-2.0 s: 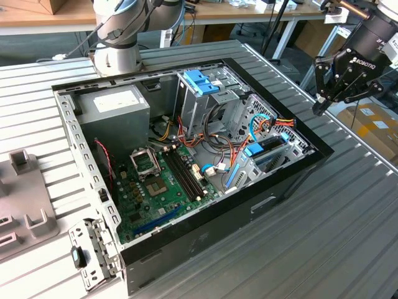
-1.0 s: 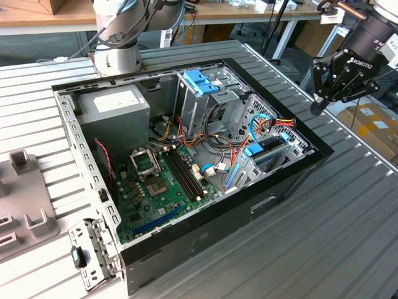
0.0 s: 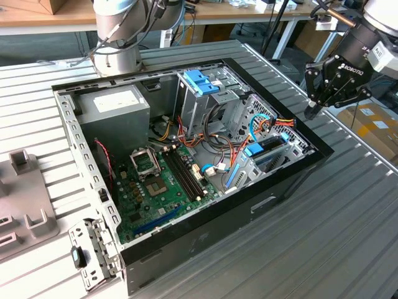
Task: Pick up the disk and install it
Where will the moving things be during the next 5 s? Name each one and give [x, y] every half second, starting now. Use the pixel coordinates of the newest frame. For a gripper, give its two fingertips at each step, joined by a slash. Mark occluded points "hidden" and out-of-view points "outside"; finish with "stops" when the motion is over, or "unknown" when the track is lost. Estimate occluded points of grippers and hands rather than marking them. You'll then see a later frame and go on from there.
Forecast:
gripper: [309, 114]/[309, 114] [306, 113]/[306, 113] [303, 114]/[303, 114] [302, 114]/[302, 114] [300, 114]/[304, 115] [296, 112]/[308, 116] [294, 113]/[309, 118] [292, 115]/[307, 120] [290, 117]/[305, 122] stops

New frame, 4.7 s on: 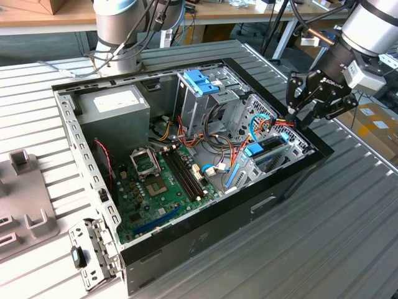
black SATA power connector: [294, 123] [294, 123] [294, 124] [294, 124] [294, 125] [293, 125] [291, 124] [290, 124] [289, 123] [285, 126] [279, 130]
gripper: [289, 120]/[304, 124] [289, 120]/[304, 124] [292, 120]/[301, 124] [294, 122]/[298, 123] [294, 121]/[298, 123] [295, 120]/[299, 122] [294, 118]/[298, 119] [292, 116]/[295, 117] [289, 118]/[292, 119] [286, 121]/[289, 122] [280, 125]/[283, 126]

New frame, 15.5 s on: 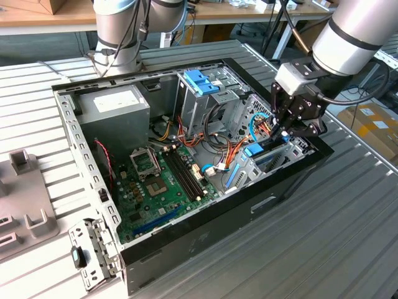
gripper: [276, 134]/[278, 137] [276, 135]/[278, 137] [275, 134]/[278, 138] [275, 129]/[281, 137] [276, 128]/[282, 135] [278, 131]/[278, 131] [277, 132]/[277, 133] [279, 130]/[279, 130] [282, 125]/[282, 125] [284, 121]/[285, 121] [287, 118]/[287, 118]

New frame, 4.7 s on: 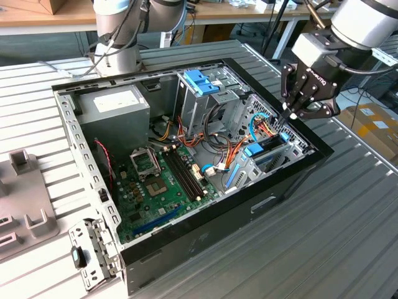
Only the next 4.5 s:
gripper: [285, 120]/[286, 120] [287, 117]/[287, 117] [288, 116]/[288, 116] [288, 116]/[288, 116] [291, 114]/[291, 115] [294, 113]/[294, 114] [296, 112]/[297, 113] [299, 111]/[299, 112] stops

